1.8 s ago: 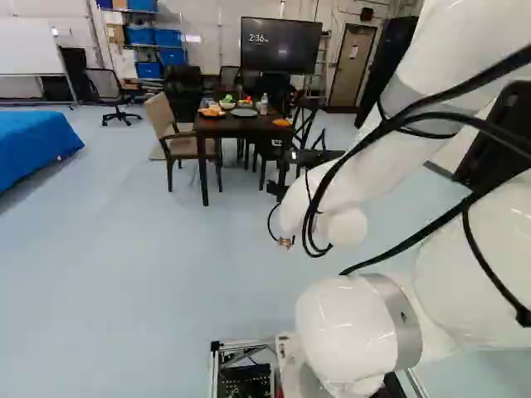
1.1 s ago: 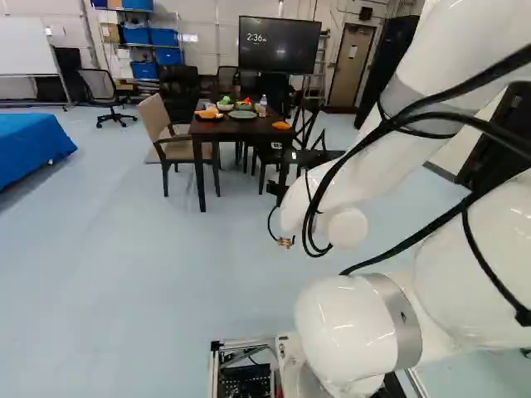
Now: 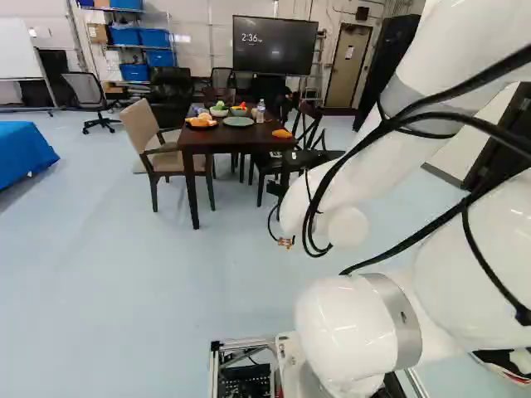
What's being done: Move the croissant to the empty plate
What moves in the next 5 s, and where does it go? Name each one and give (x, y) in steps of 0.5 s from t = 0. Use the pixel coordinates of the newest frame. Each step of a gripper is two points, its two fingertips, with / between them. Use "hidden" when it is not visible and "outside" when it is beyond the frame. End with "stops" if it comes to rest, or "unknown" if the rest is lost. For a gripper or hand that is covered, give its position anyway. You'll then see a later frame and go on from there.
golden-brown croissant: (281, 133) (282, 138) (285, 144) (287, 149) (291, 157) (296, 167) hidden hidden hidden hidden hidden
robot's right gripper: (274, 183)/(310, 182) (274, 183)/(310, 182) (274, 183)/(310, 182) (274, 183)/(310, 182) (274, 183)/(310, 182) (274, 183)/(310, 182) (274, 183)/(310, 182) (274, 183)/(310, 182) (274, 183)/(310, 182) (274, 177)/(310, 176) (274, 164)/(309, 164)

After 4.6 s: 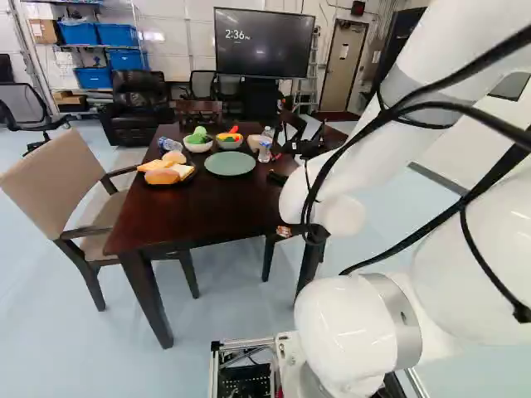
robot's right gripper: (274, 173)/(310, 173) (274, 163)/(308, 163) (274, 162)/(307, 162) (276, 165)/(309, 166) (280, 168)/(313, 169) (285, 168)/(318, 170) (289, 169)/(323, 171) (294, 172)/(328, 175) (299, 177)/(334, 181) stops

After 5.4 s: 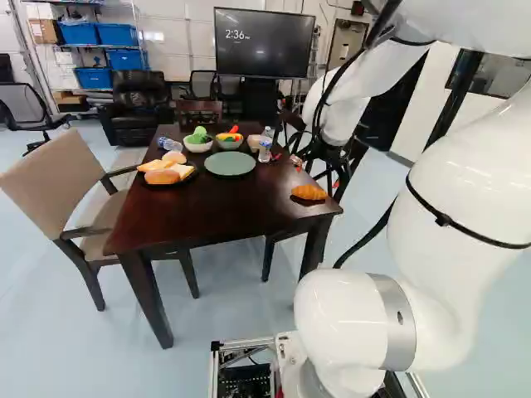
robot's right gripper: (301, 173)/(334, 187) (303, 171)/(332, 191) (306, 169)/(329, 194) (309, 168)/(324, 195) (313, 167)/(319, 196) (314, 167)/(318, 196) (314, 169)/(318, 198) (312, 174)/(317, 202) (311, 177)/(316, 204) (311, 178)/(315, 203) (311, 182)/(314, 201)

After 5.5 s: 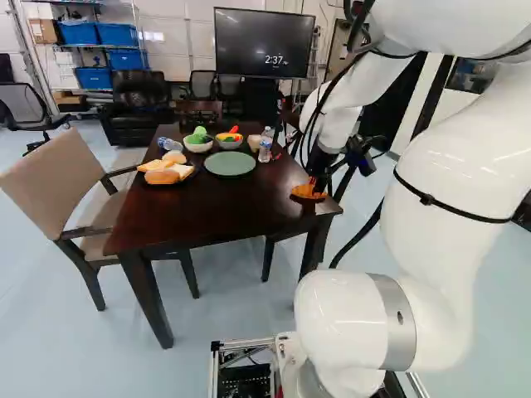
golden-brown croissant: (309, 192) (310, 188) (310, 184) (306, 177) (296, 166) (287, 156) (273, 151) (259, 148) (247, 148) (240, 153) (233, 158)
robot's right gripper: (311, 186)/(313, 199) (311, 187)/(313, 198) (312, 183)/(314, 194) (313, 174)/(315, 186) (302, 160)/(304, 172) (290, 150)/(292, 162) (277, 146)/(279, 158) (264, 143)/(267, 154) (251, 142)/(255, 153) (240, 147)/(243, 157) (233, 153)/(237, 162)

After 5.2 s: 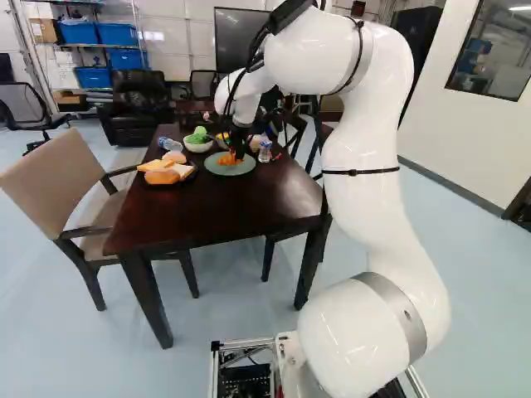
robot's right gripper: (233, 155)/(237, 165) (231, 147)/(240, 169) (231, 140)/(240, 164) (234, 136)/(243, 161) (240, 139)/(250, 166) (249, 143)/(259, 171) (260, 148)/(270, 177) (268, 151)/(278, 182) (268, 152)/(279, 182) (267, 153)/(282, 184) (267, 156)/(285, 185)

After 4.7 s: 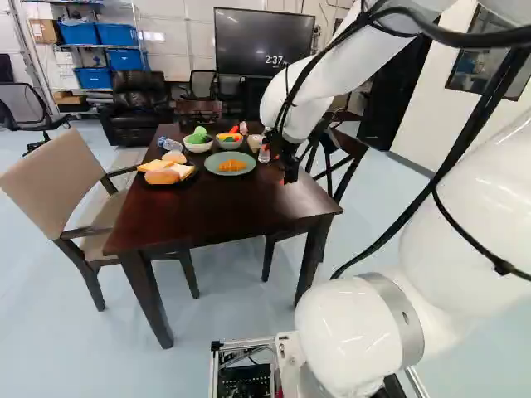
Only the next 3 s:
robot's right gripper: (267, 154)/(283, 184) (267, 158)/(287, 186) (267, 163)/(293, 186) (269, 170)/(299, 185) (271, 176)/(304, 184) (273, 180)/(307, 183) (274, 182)/(309, 182)

